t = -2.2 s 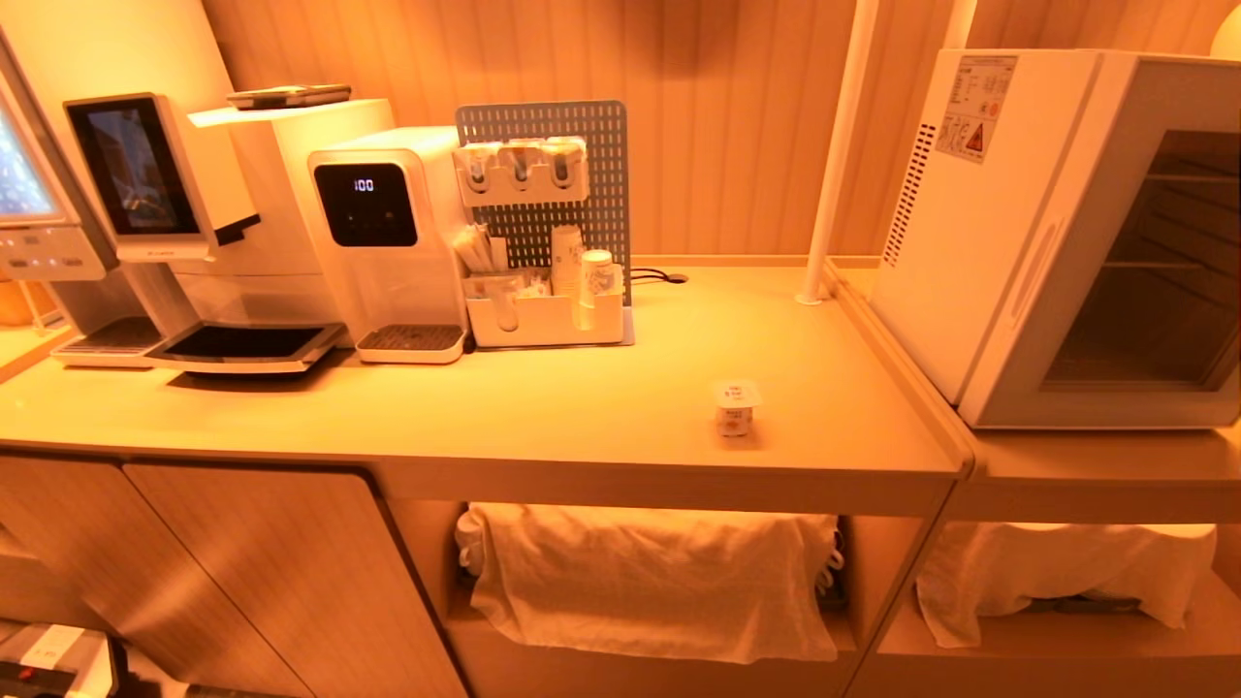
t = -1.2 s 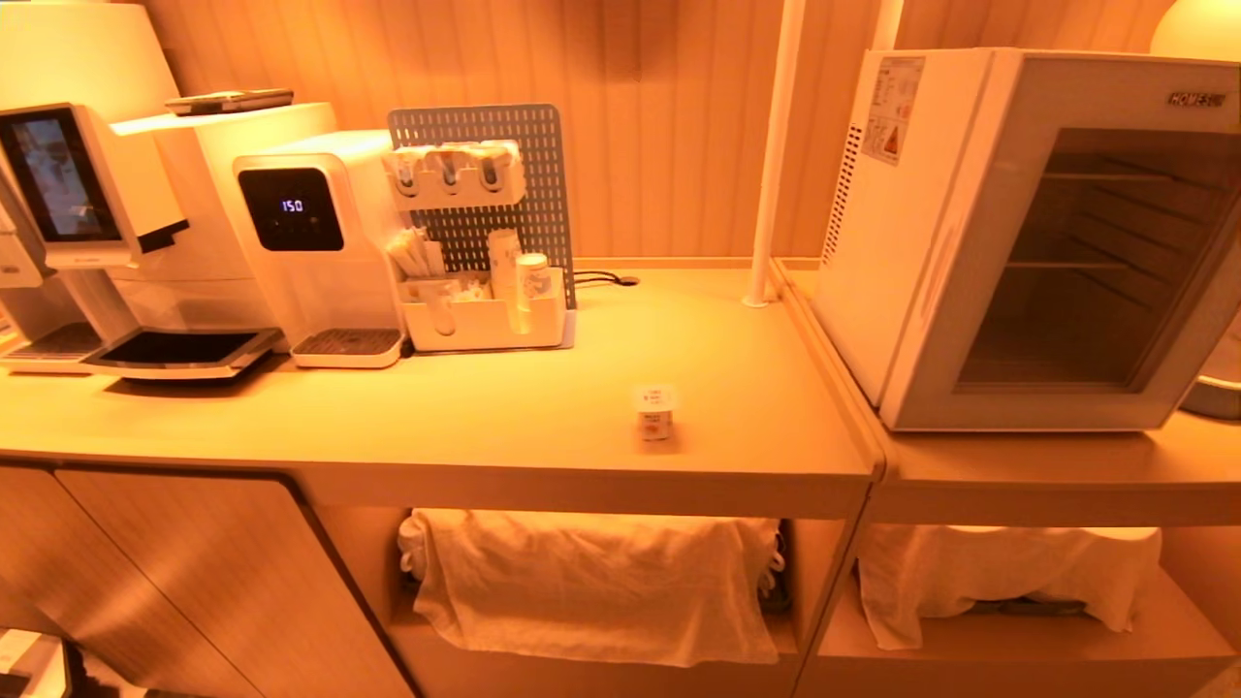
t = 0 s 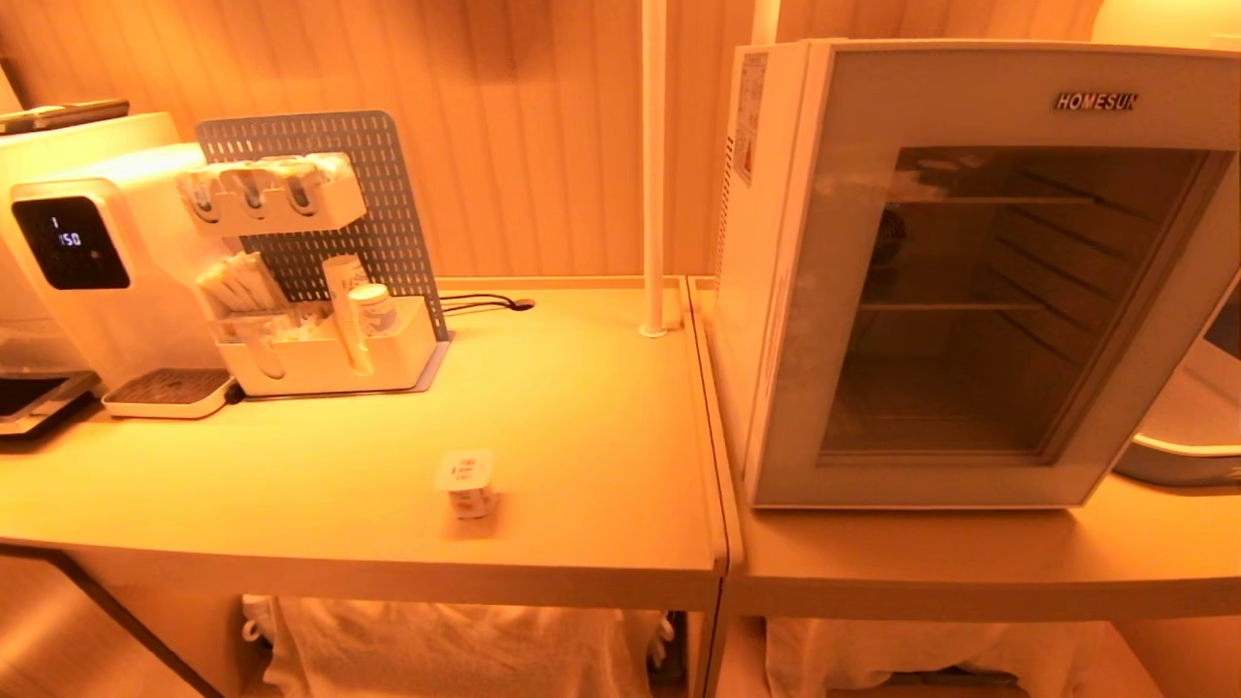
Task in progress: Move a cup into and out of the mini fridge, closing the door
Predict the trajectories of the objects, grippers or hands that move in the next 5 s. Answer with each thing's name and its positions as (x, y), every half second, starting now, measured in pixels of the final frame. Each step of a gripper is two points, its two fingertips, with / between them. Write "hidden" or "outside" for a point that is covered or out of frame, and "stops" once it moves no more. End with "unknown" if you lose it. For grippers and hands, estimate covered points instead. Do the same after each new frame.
small white yogurt cup: (467, 485) (393, 488) (321, 491) (249, 494) (226, 500) stops
glass-panel mini fridge door: (973, 287) (907, 291) (816, 293) (715, 293) (686, 294) stops
robot's left gripper: outside outside outside outside outside outside outside (271, 282)/(273, 282) (366, 327)/(367, 327) (422, 330)/(432, 340) (459, 347)/(471, 371)

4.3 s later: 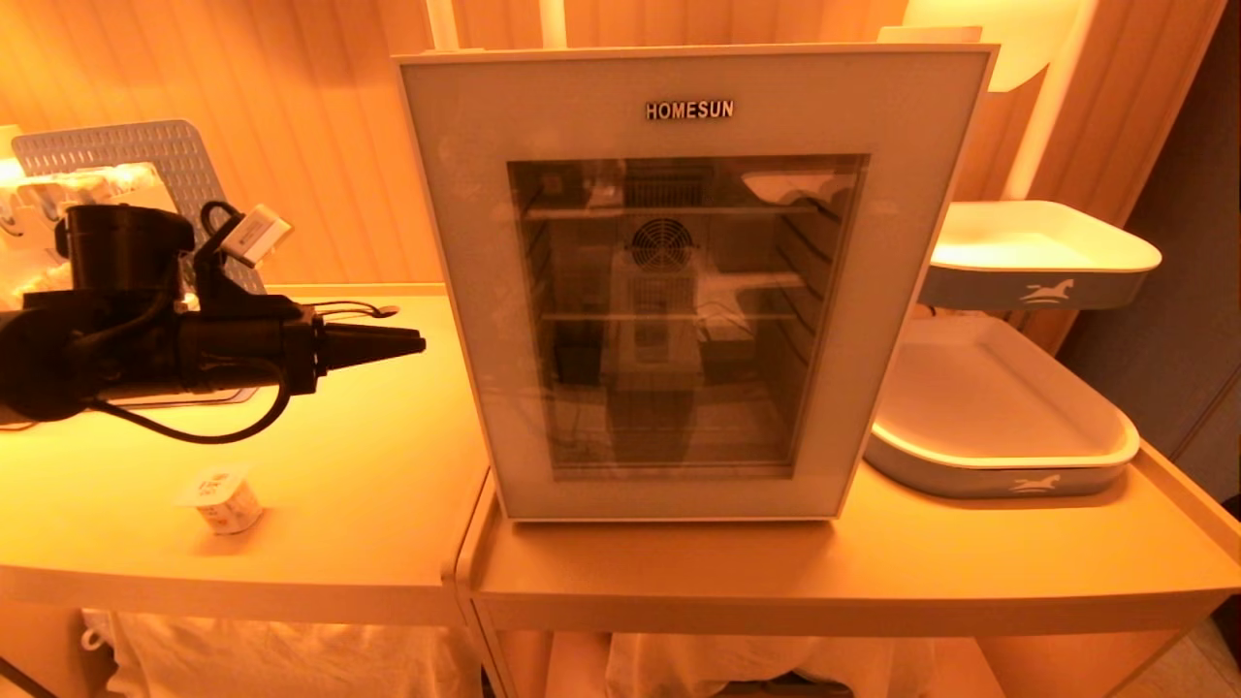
glass-panel mini fridge door: (685, 295) (685, 295) (685, 295) (685, 295) (686, 297) (689, 299) (691, 303) (693, 321) (712, 346) (745, 376) (760, 390)
robot's left gripper: (412, 333)/(418, 339) (448, 337)/(461, 355) (470, 353)/(483, 387) (464, 359)/(477, 396) (466, 363)/(478, 404) (484, 367)/(497, 410) (490, 390)/(498, 442) (491, 429)/(490, 513) (517, 506)/outside (503, 641)/outside (501, 589)/outside

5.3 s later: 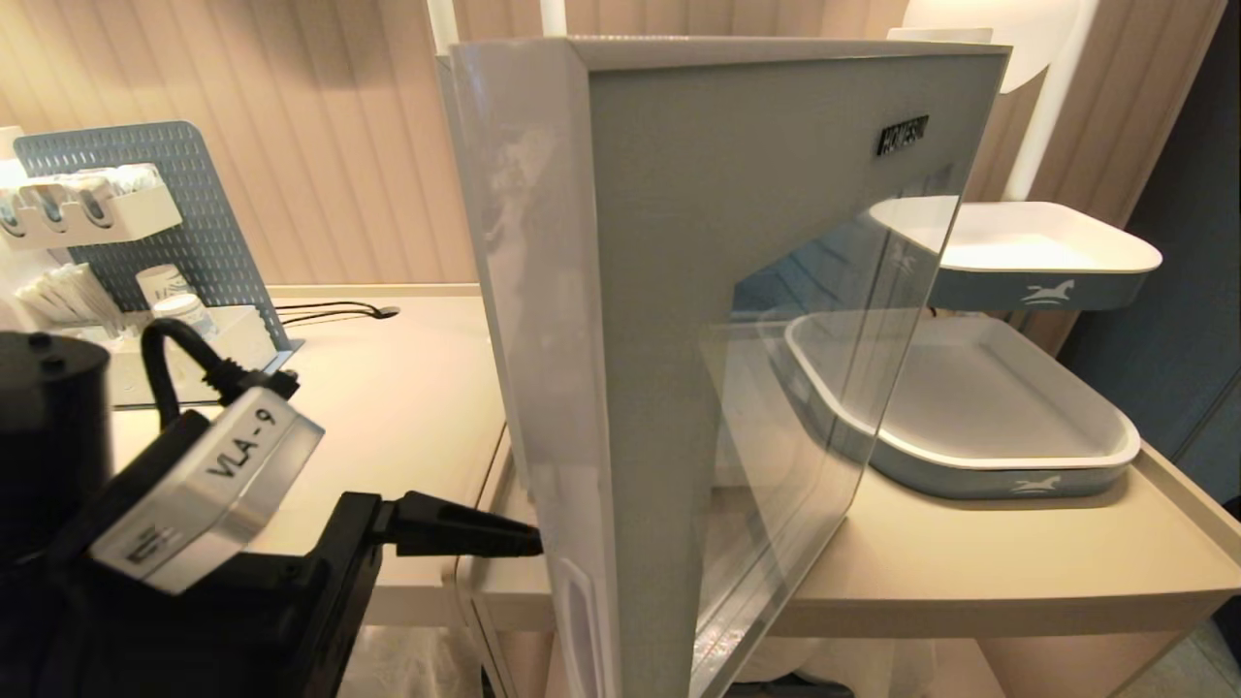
small white yogurt cup: hidden hidden hidden (225, 500) (225, 500) (225, 500) (225, 500) (225, 500) (225, 500) (231, 494) (259, 462)
glass-panel mini fridge door: (760, 390) (951, 412) (1063, 410) (1085, 396) (1090, 392) (1090, 392) (1090, 392) (1090, 392) (1090, 392) (1082, 386) (1044, 359)
robot's left gripper: (545, 534)/outside (660, 636)/outside (581, 526)/outside (153, 314)/(271, 329) outside outside outside outside outside outside outside

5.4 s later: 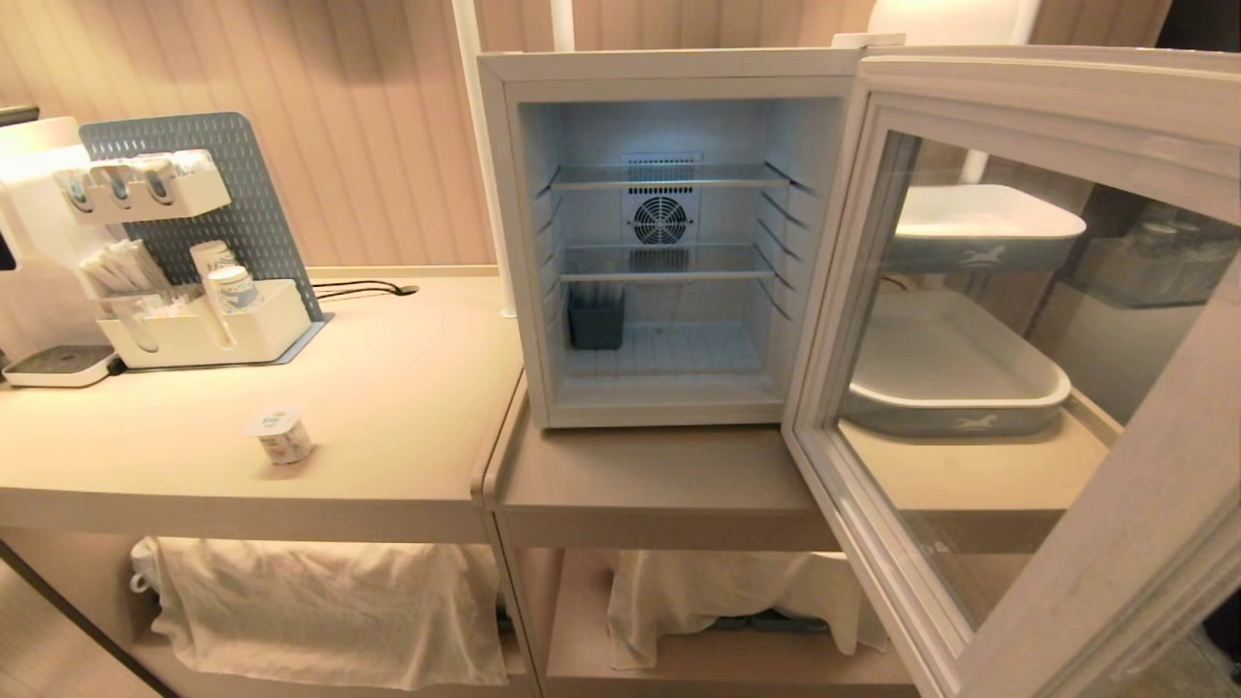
small white yogurt cup: (281, 436) (309, 424) (353, 416) (421, 413) (489, 410) (559, 408) (629, 406) (680, 415) (723, 429) (767, 443) (770, 444)
glass-panel mini fridge door: (1014, 337) (1014, 323) (1044, 314) (1113, 312) (1162, 315) (1192, 325) (1221, 336) hidden hidden hidden hidden

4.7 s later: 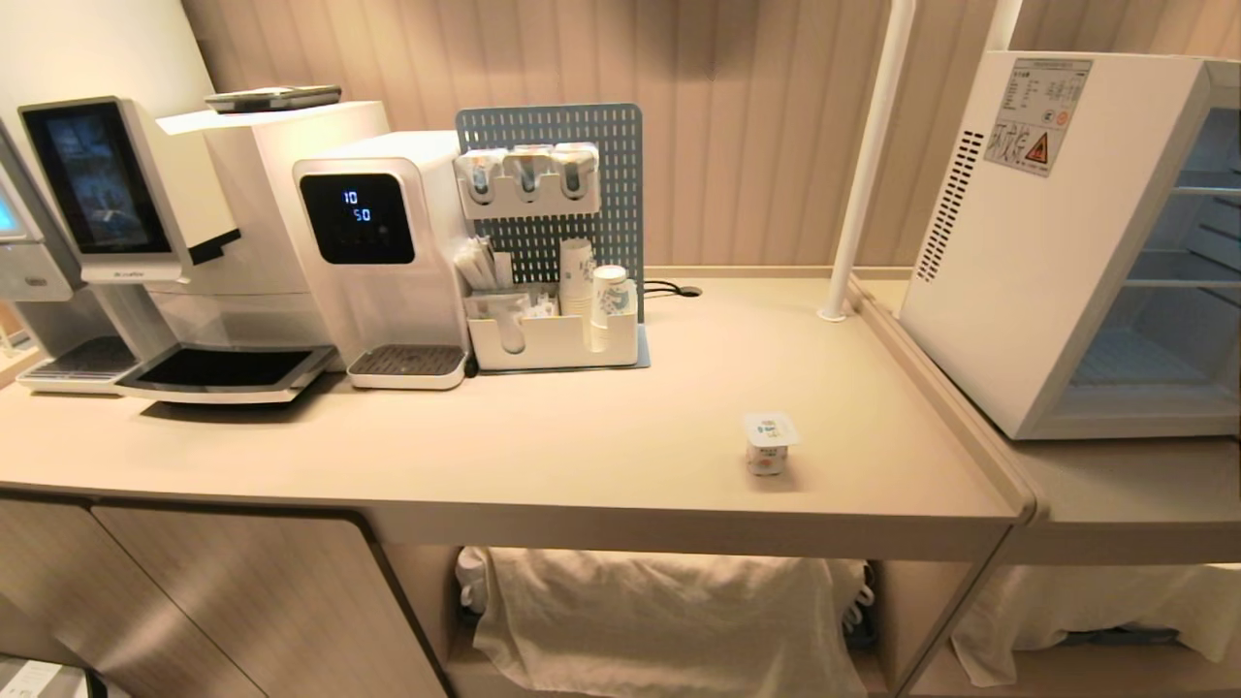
small white yogurt cup: (770, 444) (770, 444) (770, 444) (770, 444) (770, 444) (770, 444) (770, 444) (794, 431) (919, 410) hidden hidden
robot's right gripper: outside outside (935, 488)/(938, 485) (816, 519)/(843, 487) (783, 495)/(831, 456) (753, 486)/(806, 445) (741, 466)/(793, 429) (762, 448)/(788, 433) (847, 432)/(879, 413) (1239, 465)/outside outside

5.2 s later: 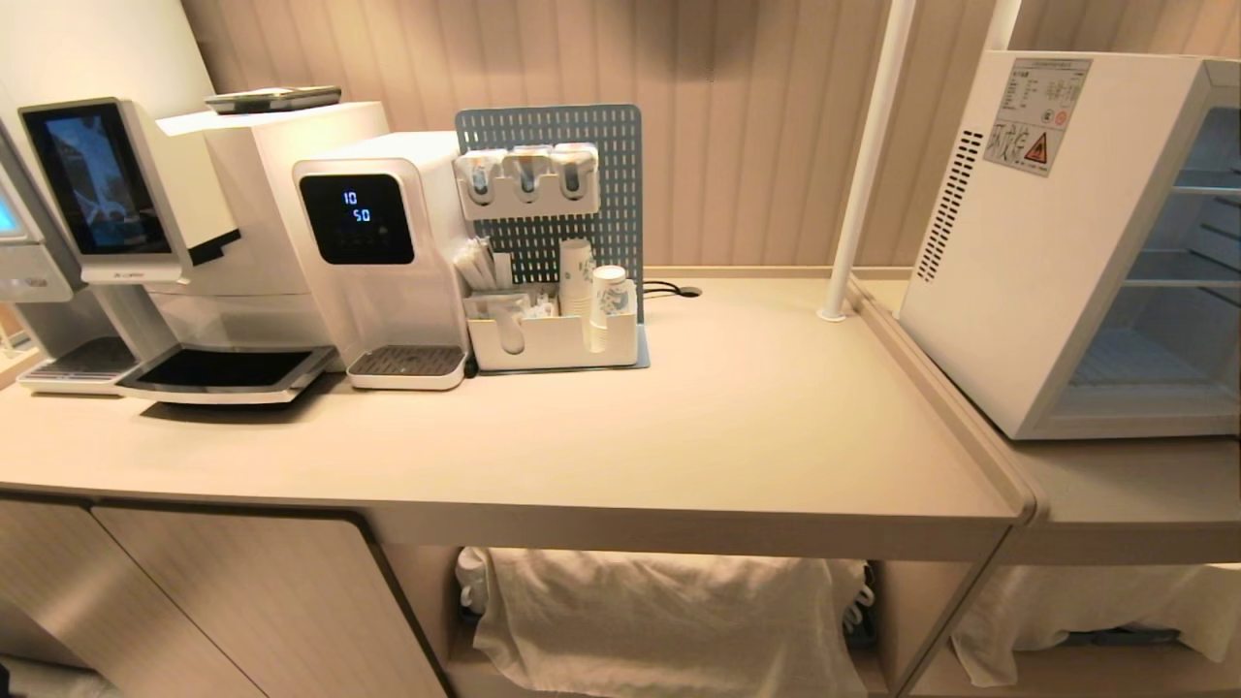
glass-panel mini fridge door: hidden hidden hidden hidden hidden hidden (1219, 449) (1202, 426) (1192, 411) stops

